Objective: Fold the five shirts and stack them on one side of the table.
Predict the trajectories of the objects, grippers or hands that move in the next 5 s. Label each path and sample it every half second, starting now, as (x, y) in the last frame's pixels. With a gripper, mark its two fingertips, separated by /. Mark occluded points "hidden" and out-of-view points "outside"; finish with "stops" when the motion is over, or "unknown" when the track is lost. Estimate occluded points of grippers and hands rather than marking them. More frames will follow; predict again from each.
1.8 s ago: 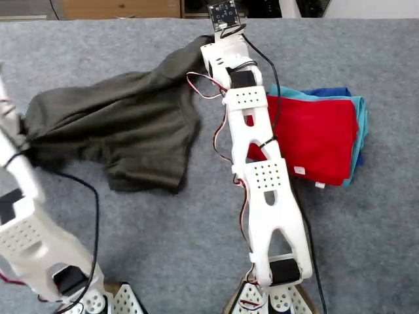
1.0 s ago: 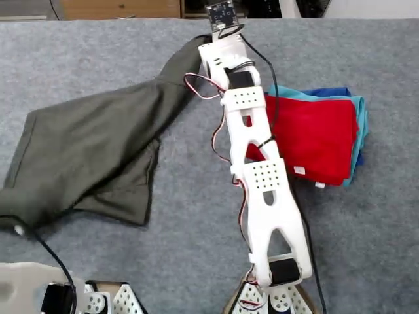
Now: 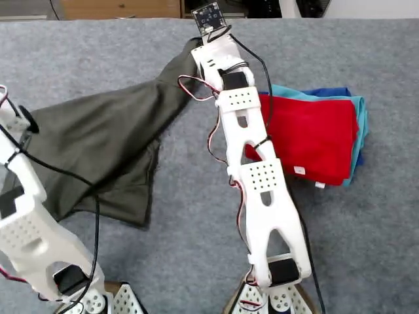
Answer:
dark olive T-shirt: (94, 144) (94, 144) (94, 144) (95, 144) (94, 144) (94, 144) (94, 144) (94, 143) (96, 120) (103, 105) (107, 124)
left gripper: (37, 132)/(23, 144) (47, 105)/(29, 123) (31, 116)/(25, 122) (42, 116)/(38, 120) (36, 117)/(32, 121) (38, 121)/(30, 127) (38, 124)/(31, 129) (33, 119)/(29, 122) outside outside outside

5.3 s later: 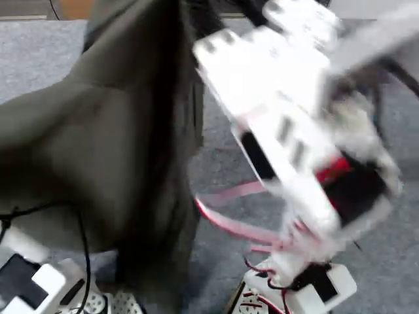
dark olive T-shirt: (105, 154) (119, 123) (127, 124) (134, 132) (136, 132) (136, 132) (135, 135) (135, 142) (135, 148) (137, 150) (139, 152)
left gripper: outside (5, 103)/(2, 107) (28, 105)/(19, 116) (56, 108)/(41, 128) (85, 134)/(71, 141) (94, 152)/(75, 156) (88, 161)/(83, 164) (89, 169)/(84, 173) (92, 175)/(86, 179) (103, 175)/(97, 179) (114, 175)/(108, 179)
right gripper: outside outside outside (188, 60)/(192, 58) (198, 71)/(202, 69) (205, 69)/(209, 67) stops

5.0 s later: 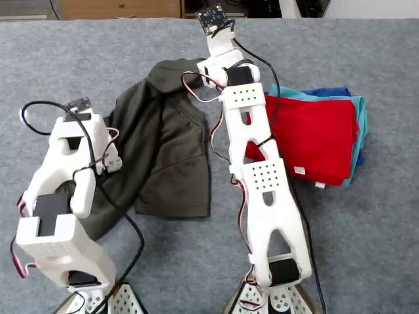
dark olive T-shirt: (139, 152) (139, 152) (139, 152) (138, 152) (137, 152) (133, 151) (128, 149) (131, 151) (134, 152) stops
left gripper: (114, 175)/(108, 179) (98, 148)/(88, 159) (83, 122)/(68, 140) (79, 126)/(69, 138) (75, 131)/(69, 137) (62, 124)/(58, 128) (51, 117)/(46, 121) (68, 138)/(64, 141) (86, 158)/(81, 161) (96, 169)/(89, 174) (74, 142)/(62, 160)

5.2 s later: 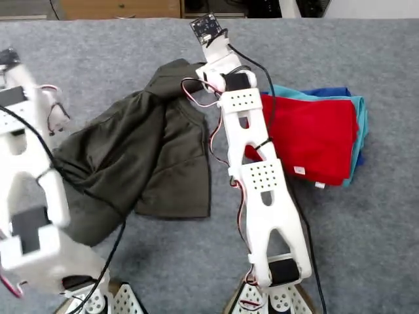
dark olive T-shirt: (134, 153) (134, 153) (134, 153) (134, 153) (134, 153) (129, 149) (123, 148) stops
left gripper: (65, 131)/(51, 154) (73, 136)/(57, 156) (80, 142)/(63, 158) (87, 149)/(68, 160) (84, 156)/(71, 162) (57, 130)/(53, 134) (37, 112)/(31, 121) (46, 125)/(38, 135) (60, 129)/(53, 135) (56, 124)/(47, 134) (43, 125)/(32, 141)
right gripper: (202, 72)/(206, 70) (203, 79)/(207, 77) (203, 86)/(207, 84) (204, 92)/(208, 90) stops

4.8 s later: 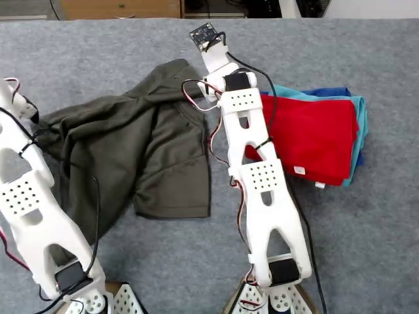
dark olive T-shirt: (122, 150) (122, 150) (122, 150) (122, 150) (122, 149) (117, 143) (105, 127) (97, 116) (95, 113) (93, 110) (93, 110)
left gripper: (41, 124)/(31, 140) (46, 127)/(34, 141) (50, 130)/(36, 143) (50, 131)/(38, 141) (46, 131)/(38, 137) (43, 131)/(39, 135) outside outside outside outside outside
right gripper: (204, 92)/(208, 90) (204, 92)/(208, 90) (204, 92)/(208, 90) (204, 92)/(208, 90) (204, 92)/(208, 90) (204, 75)/(208, 73) (205, 35)/(209, 32) (205, 10)/(209, 8) outside outside outside

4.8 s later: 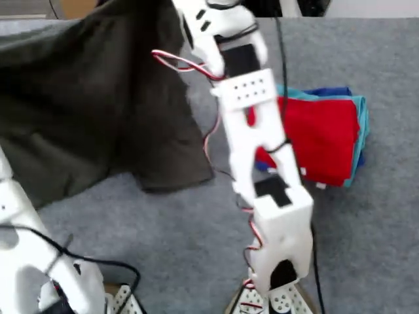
dark olive T-shirt: (92, 108) (94, 113) (105, 128) (110, 138) stops
left gripper: outside outside (29, 156)/(25, 159) (32, 169)/(28, 173) (33, 183)/(29, 186) (23, 185)/(19, 190) (14, 173)/(11, 187) (6, 162)/(3, 185) (23, 150)/(20, 178) stops
right gripper: outside (163, 10)/(168, 8) (167, 59)/(171, 57) (168, 103)/(172, 101) (169, 125)/(174, 121) (181, 126)/(189, 120) (172, 127)/(182, 118) (162, 129)/(175, 116) (138, 138)/(154, 126) (139, 146)/(153, 134) (139, 160)/(150, 152)

